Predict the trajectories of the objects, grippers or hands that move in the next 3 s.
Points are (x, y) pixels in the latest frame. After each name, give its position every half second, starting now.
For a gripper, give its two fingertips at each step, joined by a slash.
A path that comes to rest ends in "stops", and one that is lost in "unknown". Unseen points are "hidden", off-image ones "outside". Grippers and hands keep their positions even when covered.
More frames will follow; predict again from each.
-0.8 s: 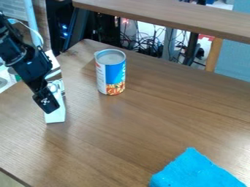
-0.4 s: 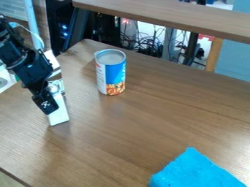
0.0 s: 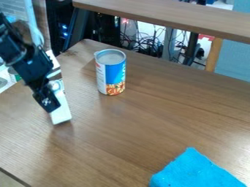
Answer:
white salt shaker with silver cap: (58, 104) (107, 47) (176, 57) (200, 77) (190, 89) (185, 93) (184, 93)
black robot gripper: (54, 109)/(54, 99) (101, 51)/(98, 44) (173, 61)/(168, 54) (199, 81)/(193, 74) (190, 92)/(184, 85) (190, 80)/(179, 71) (181, 37)/(163, 30)

